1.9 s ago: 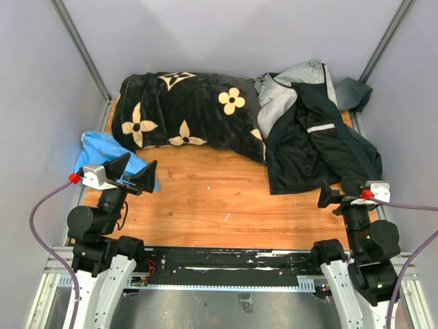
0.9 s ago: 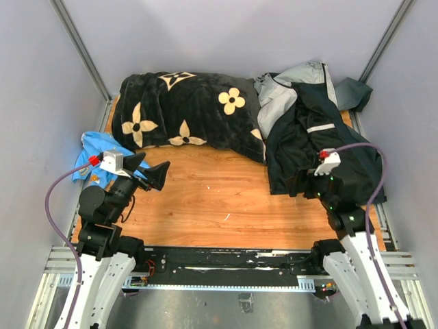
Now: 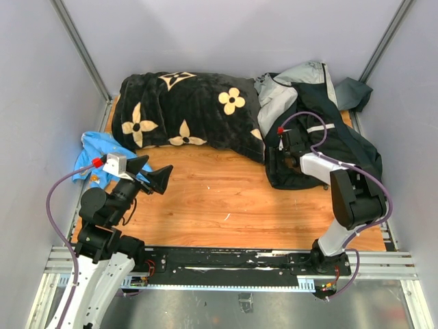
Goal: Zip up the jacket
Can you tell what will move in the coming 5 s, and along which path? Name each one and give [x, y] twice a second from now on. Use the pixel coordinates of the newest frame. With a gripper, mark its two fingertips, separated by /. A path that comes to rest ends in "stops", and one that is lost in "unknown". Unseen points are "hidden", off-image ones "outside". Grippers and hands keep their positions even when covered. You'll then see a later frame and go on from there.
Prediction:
black and grey jacket: [319, 133] [319, 134] [312, 141] [306, 147] [305, 148] [305, 148] [293, 148] [271, 147] [266, 164] [266, 164] [276, 162]
robot's left gripper: [149, 156]/[171, 164] [150, 157]/[173, 166] [167, 161]/[185, 166] [181, 179]/[197, 181] [189, 194]/[207, 194] [197, 191]/[215, 192] [215, 187]/[216, 188] [192, 162]/[192, 162] [188, 167]/[188, 167] [198, 189]/[198, 189] [206, 201]/[206, 201]
robot's right gripper: [271, 171]/[286, 170] [269, 173]/[269, 173] [228, 178]/[228, 178] [204, 191]/[207, 188] [263, 171]/[282, 168] [308, 170]/[331, 176] [315, 170]/[318, 171] [257, 162]/[257, 162] [215, 171]/[222, 168] [263, 180]/[279, 182] [282, 159]/[295, 167]

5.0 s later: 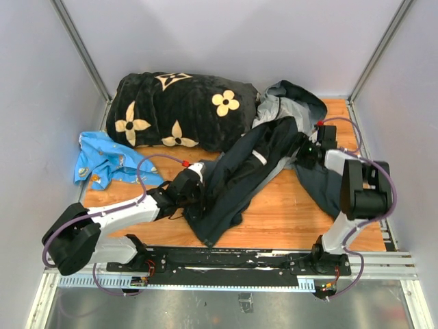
black and grey jacket: [277, 162] [281, 155] [284, 155] [284, 156] [284, 156] [282, 156] stops
robot's left gripper: [208, 203]/[208, 203] [225, 215]/[226, 215] [225, 214]/[225, 214] [227, 214]/[227, 215] [226, 214]/[226, 214] [217, 206]/[222, 207] [208, 196]/[218, 199] [227, 206]/[240, 211] [234, 205]/[248, 209] [234, 204]/[235, 204] [237, 194]/[237, 194]
robot's right gripper: [283, 154]/[295, 162] [284, 141]/[297, 148] [268, 175]/[282, 179] [254, 194]/[266, 197] [252, 188]/[261, 189] [243, 182]/[251, 183] [234, 175]/[242, 176] [233, 175]/[242, 176] [232, 175]/[242, 176] [234, 175]/[245, 175] [247, 184]/[260, 180]

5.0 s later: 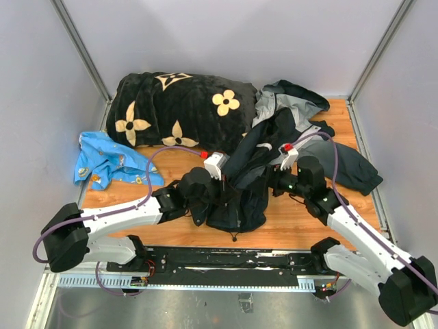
robot's left gripper: [237, 192]/[238, 192] [240, 189]/[240, 189] [239, 188]/[241, 189] [226, 184]/[236, 188] [210, 189]/[225, 193] [194, 188]/[206, 189] [199, 191]/[200, 191] [204, 193]/[204, 193] [203, 192]/[203, 192] [221, 192]/[221, 192] [231, 188]/[231, 188]
robot's right gripper: [248, 186]/[261, 182] [240, 201]/[249, 195] [233, 198]/[238, 192] [230, 188]/[231, 187] [218, 183]/[218, 183] [215, 184]/[215, 183] [217, 185]/[217, 185] [229, 198]/[241, 192] [242, 197]/[259, 195] [271, 167]/[288, 172] [271, 176]/[288, 180]

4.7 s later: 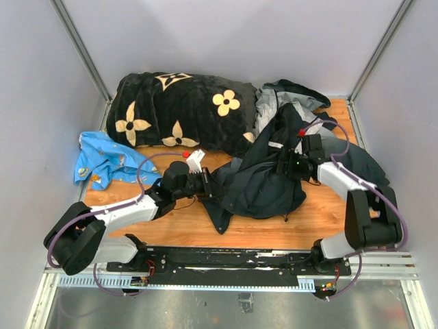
robot's left gripper: [227, 190]/[227, 190] [234, 188]/[234, 188] [236, 190]/[236, 190] [238, 188]/[238, 188] [238, 189]/[238, 189] [239, 188]/[239, 188] [231, 189]/[234, 188] [231, 199]/[234, 199] [233, 204]/[235, 204] [230, 203]/[232, 204] [225, 205]/[230, 205]
robot's right gripper: [274, 171]/[291, 176] [260, 186]/[275, 186] [239, 200]/[249, 196] [233, 200]/[241, 197] [235, 197]/[239, 195] [235, 196]/[237, 195] [239, 198]/[239, 198] [240, 200]/[240, 200] [240, 199]/[240, 198] [240, 198]/[240, 198] [240, 191]/[240, 191]

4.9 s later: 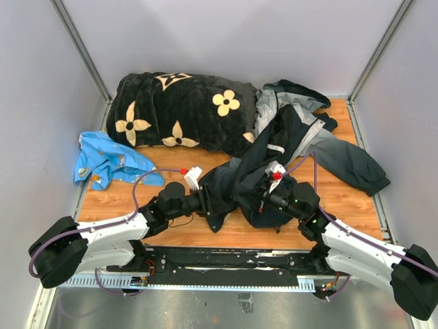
robot's left gripper: [225, 206]/[230, 206] [228, 201]/[232, 200] [231, 198]/[233, 198] [233, 199]/[233, 199] [230, 202]/[230, 202] [219, 206]/[222, 206] [208, 204]/[221, 208] [211, 208]/[223, 216] [212, 212]/[221, 221] [217, 215]/[219, 216] [207, 191]/[207, 191]
robot's right gripper: [240, 191]/[240, 191] [240, 190]/[240, 190] [239, 190]/[239, 190] [241, 188]/[241, 188] [245, 189]/[245, 189] [249, 184]/[249, 184] [251, 189]/[251, 188] [254, 191]/[254, 191] stops

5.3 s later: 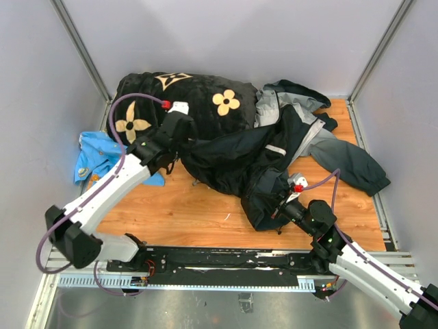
black and grey jacket: [281, 149] [287, 151] [289, 151] stops
robot's left gripper: [181, 145]/[181, 145] [205, 174]/[205, 174] [215, 183]/[215, 183] [219, 181]/[219, 181] [220, 177]/[220, 177] [221, 177]/[221, 177] [221, 177]/[221, 177] [221, 177]/[221, 177] [222, 178]/[222, 178] [222, 181]/[222, 181] [220, 182]/[220, 182]
robot's right gripper: [257, 193]/[257, 193] [256, 193]/[256, 193] [249, 195]/[250, 195] [244, 197]/[244, 197] [242, 195]/[242, 195] [241, 194]/[241, 194] [241, 194]/[241, 194] stops

